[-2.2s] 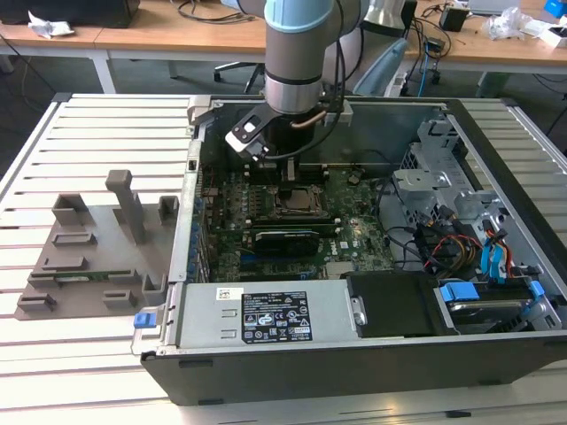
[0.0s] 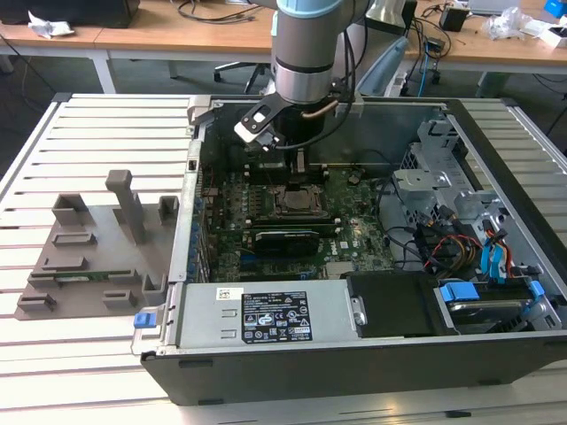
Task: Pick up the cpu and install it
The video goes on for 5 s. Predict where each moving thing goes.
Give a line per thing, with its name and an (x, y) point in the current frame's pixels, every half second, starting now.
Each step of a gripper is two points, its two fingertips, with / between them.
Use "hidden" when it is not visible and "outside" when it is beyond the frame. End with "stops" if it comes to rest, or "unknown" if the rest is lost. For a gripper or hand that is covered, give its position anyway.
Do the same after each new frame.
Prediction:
gripper: (292, 191)/(292, 190) (292, 189)/(292, 189) (293, 184)/(293, 184) (293, 180)/(293, 179) (294, 176)/(294, 176) (294, 171)/(294, 170) stops

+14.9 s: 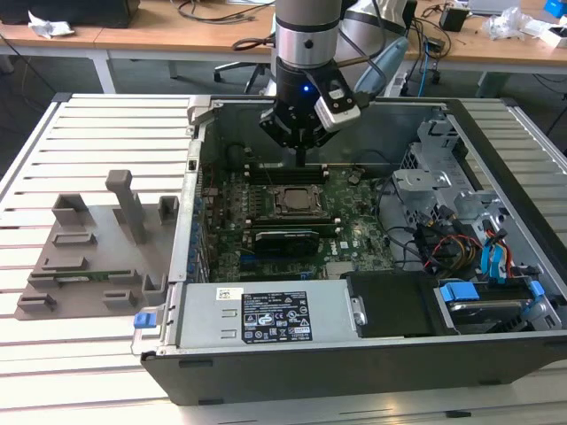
gripper: (300, 165)/(300, 165) (300, 165)/(300, 165) (298, 165)/(298, 165) (293, 166)/(293, 166) (290, 166)/(290, 166) (283, 166)/(283, 166) (277, 166)/(276, 166) (272, 166)/(271, 166) (266, 166)/(266, 166) (262, 166)/(261, 166) (258, 166)/(258, 166)

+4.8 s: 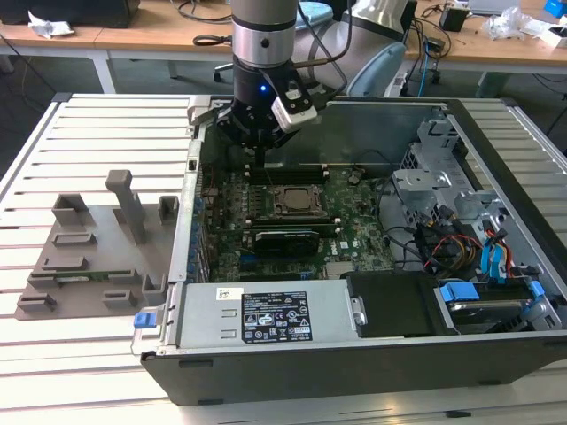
gripper: (259, 166)/(259, 166) (256, 166)/(256, 166) (252, 166)/(251, 166) (248, 166)/(248, 166) (245, 166)/(244, 166) (241, 166)/(240, 166) (240, 165)/(240, 165) (242, 162)/(242, 162) (249, 162)/(249, 162) (258, 162)/(258, 162) (264, 162)/(264, 162)

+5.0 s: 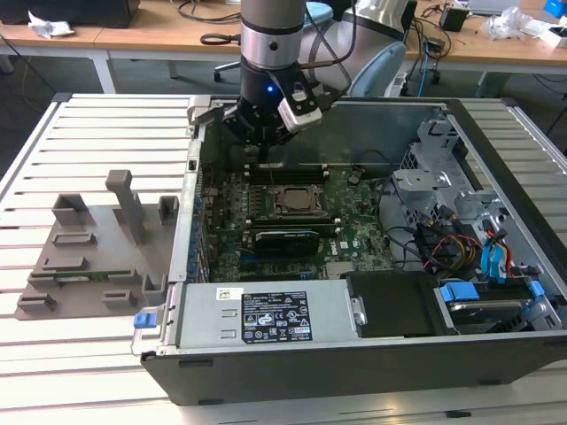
thin metal CPU socket lever: (270, 172) (274, 172) (284, 175) (291, 177) stops
gripper: (264, 162)/(264, 162) (270, 162)/(269, 162) (274, 162)/(274, 162) (278, 162)/(278, 162) (278, 162)/(278, 162) (274, 163)/(274, 163) (270, 161)/(269, 161) (272, 163)/(271, 163) (275, 168)/(275, 168) (282, 171)/(282, 171) (285, 174)/(284, 175)

